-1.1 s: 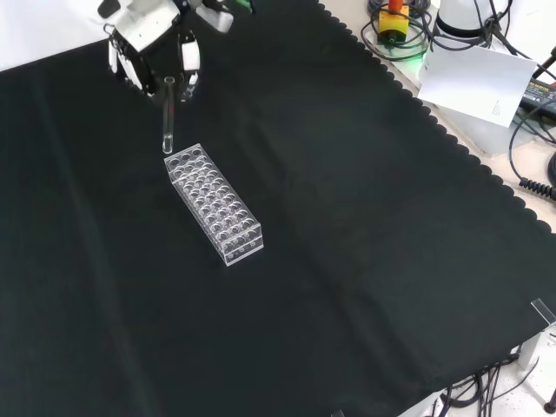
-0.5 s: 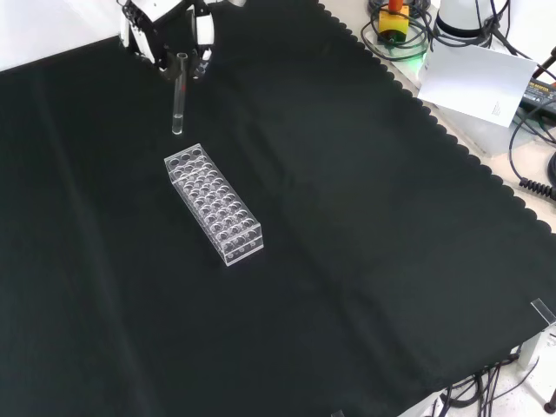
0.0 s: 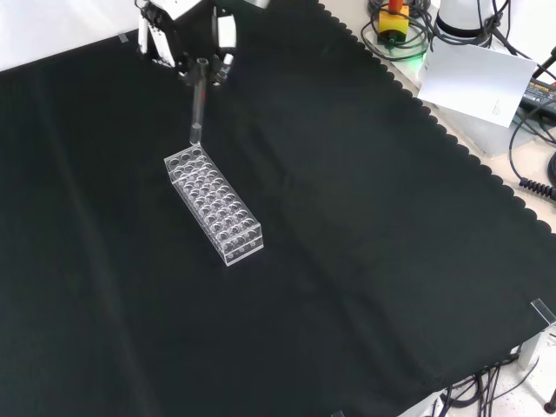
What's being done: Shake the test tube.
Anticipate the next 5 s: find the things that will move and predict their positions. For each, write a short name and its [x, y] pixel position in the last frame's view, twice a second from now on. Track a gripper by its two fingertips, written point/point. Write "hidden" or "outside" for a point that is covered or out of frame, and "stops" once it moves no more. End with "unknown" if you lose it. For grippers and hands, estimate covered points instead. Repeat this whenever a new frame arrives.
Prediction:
clear glass test tube: [199, 101] [214, 113] [191, 81] [172, 45] [170, 45] [181, 80] [192, 115] [176, 88] [153, 44] [153, 46] [156, 72]
robot gripper: [190, 80]/[213, 81] [207, 90]/[230, 90] [184, 62]/[206, 62] [164, 29]/[185, 29] [161, 31]/[182, 31] [171, 65]/[193, 65] [181, 99]/[205, 98] [165, 72]/[187, 71] [142, 30]/[162, 30] [142, 31]/[162, 31] [145, 56]/[168, 56]

